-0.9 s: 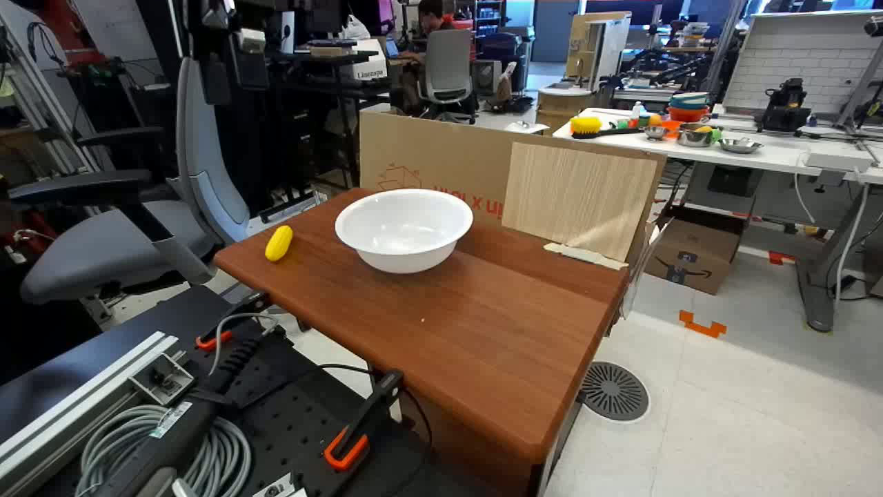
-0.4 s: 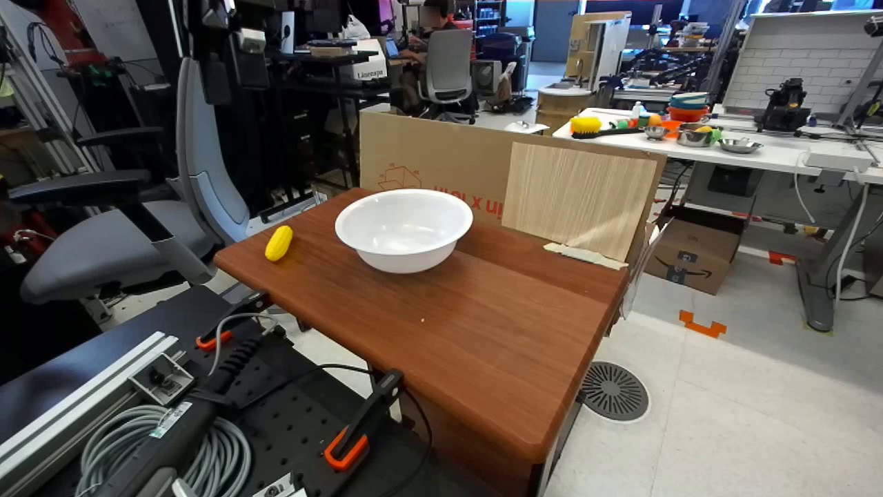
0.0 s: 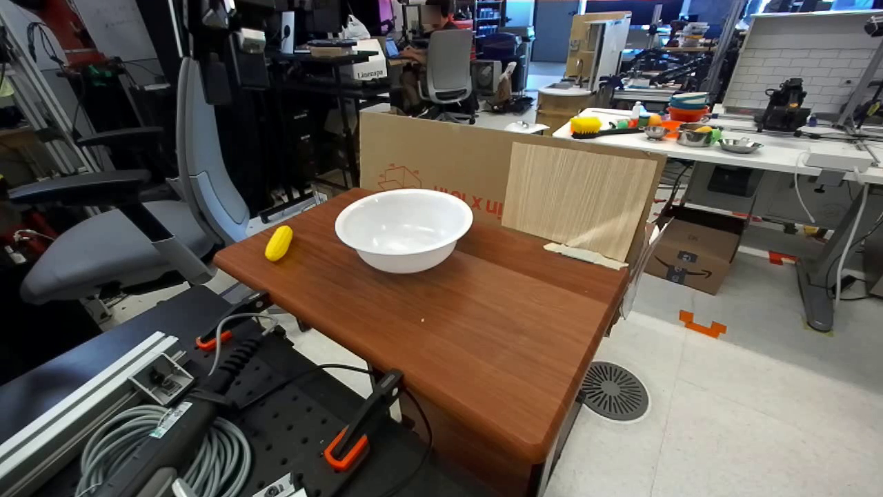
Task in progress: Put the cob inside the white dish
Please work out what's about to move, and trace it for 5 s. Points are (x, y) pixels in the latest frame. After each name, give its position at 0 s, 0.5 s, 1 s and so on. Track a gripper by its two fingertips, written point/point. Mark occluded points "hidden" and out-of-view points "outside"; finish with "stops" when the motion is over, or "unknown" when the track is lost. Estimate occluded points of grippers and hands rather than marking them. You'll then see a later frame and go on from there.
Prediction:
gripper: (251, 86)/(220, 102) (277, 83)/(240, 100) (348, 114)/(299, 130) (341, 142)/(290, 159) (343, 139)/(292, 156) (346, 138)/(297, 155) (339, 141)/(293, 155) (292, 169)/(243, 178) (283, 212)/(230, 214) (288, 227)/(234, 227) (293, 241)/(247, 239)

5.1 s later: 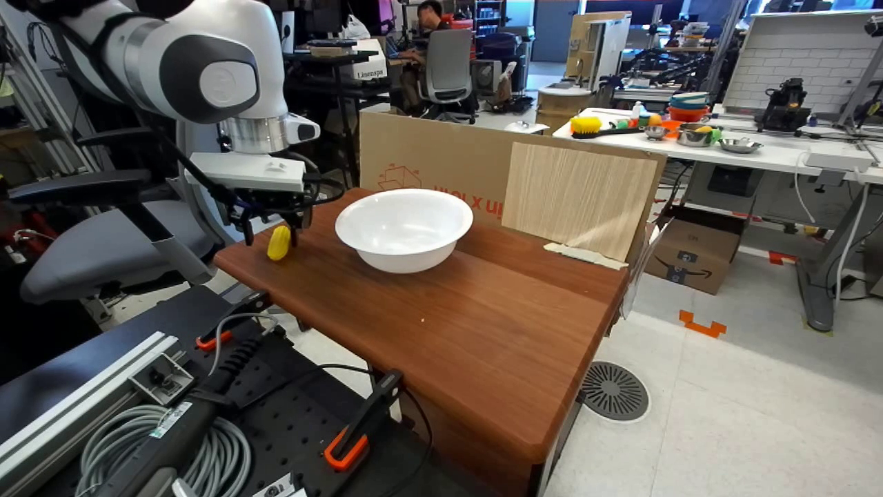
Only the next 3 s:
yellow corn cob: (279, 243) (284, 225) (333, 202) (381, 193) (413, 195) (426, 204) (415, 222)
gripper: (293, 243)/(252, 241) (294, 237)/(277, 237) (325, 196)/(308, 196) (427, 209)/(409, 207) (446, 206)/(431, 204) (432, 219)/(418, 216) (435, 228)/(400, 221)

